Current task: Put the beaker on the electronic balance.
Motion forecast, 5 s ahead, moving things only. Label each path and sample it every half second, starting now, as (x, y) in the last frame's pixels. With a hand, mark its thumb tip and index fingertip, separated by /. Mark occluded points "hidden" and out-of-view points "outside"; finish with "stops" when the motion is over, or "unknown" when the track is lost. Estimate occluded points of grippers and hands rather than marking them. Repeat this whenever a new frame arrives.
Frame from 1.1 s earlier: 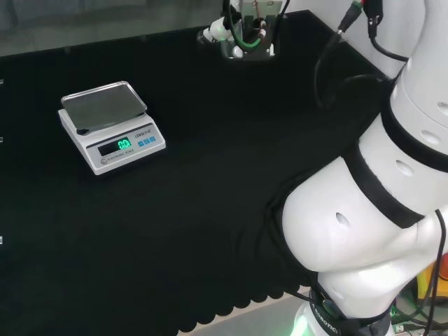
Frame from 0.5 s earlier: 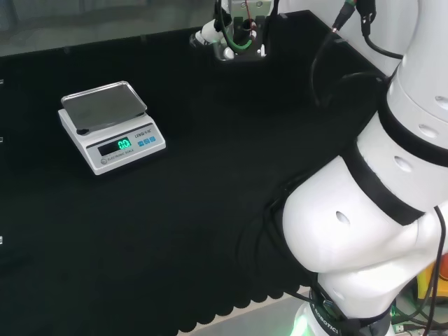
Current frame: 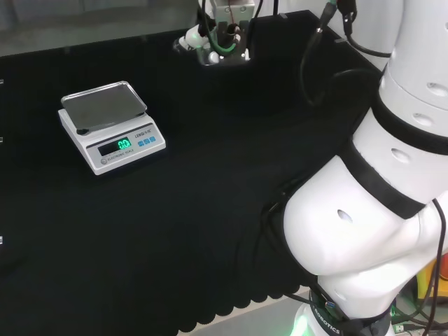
clear glass beaker: (206, 50) (174, 52) (151, 55) (123, 61) (106, 71) (101, 82) (98, 92) (98, 96) (100, 100) (103, 100) (106, 100)
white robot hand: (213, 57)/(178, 45) (183, 58)/(147, 47) (160, 60)/(124, 50) (134, 67)/(96, 58) (118, 77)/(79, 68) (113, 90)/(73, 78) (109, 101)/(69, 89) (109, 104)/(69, 92) (112, 108)/(73, 97) (114, 104)/(71, 92) (116, 97)/(67, 82)

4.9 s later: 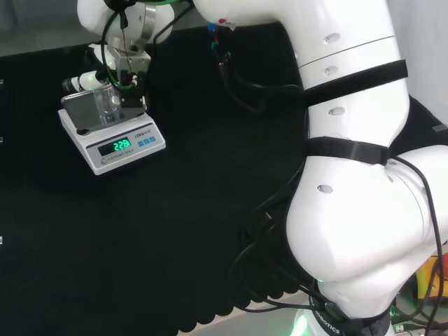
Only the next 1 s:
white robot hand: (115, 100)/(67, 85) (120, 84)/(69, 67) (145, 60)/(88, 42)

